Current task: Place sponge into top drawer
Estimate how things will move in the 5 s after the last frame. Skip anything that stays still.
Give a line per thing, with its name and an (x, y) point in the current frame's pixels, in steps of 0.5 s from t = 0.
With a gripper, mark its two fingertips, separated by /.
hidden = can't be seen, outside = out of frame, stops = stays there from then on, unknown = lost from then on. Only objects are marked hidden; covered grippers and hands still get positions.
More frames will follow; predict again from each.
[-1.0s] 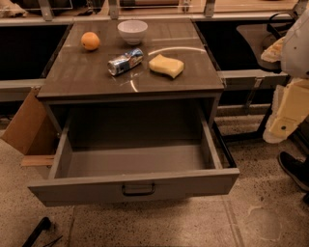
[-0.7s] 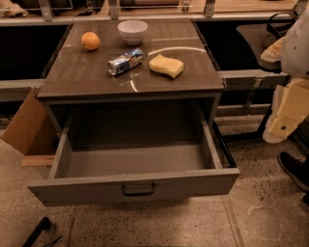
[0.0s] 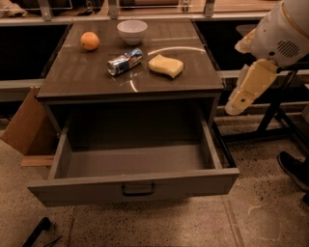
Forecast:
yellow sponge: (167, 66) (167, 66) (167, 66) (167, 66) (167, 66) (167, 66) (167, 66) (167, 66) (167, 66) (161, 65) (155, 62)
robot gripper with yellow fingers: (231, 111)/(237, 47) (203, 92)/(214, 40) (186, 84)/(199, 38) (174, 84)/(193, 42) (164, 85)/(186, 48) (162, 83)/(185, 49) (160, 80)/(182, 49) (158, 80)/(180, 50) (157, 79)/(177, 51) (157, 76)/(167, 59) (156, 71)/(162, 55)

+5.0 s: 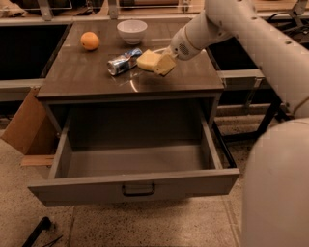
yellow sponge: (155, 62) (147, 64) (142, 75) (144, 85) (150, 103) (155, 120) (157, 125) (159, 129) (161, 133) stops
robot gripper with yellow fingers: (156, 71)/(162, 55) (148, 73)/(155, 56) (145, 84)/(151, 65) (148, 95)/(152, 76) (153, 112)/(157, 94) (158, 130)/(162, 111) (160, 136)/(164, 117) (162, 139)/(165, 121) (164, 142)/(166, 124) stops

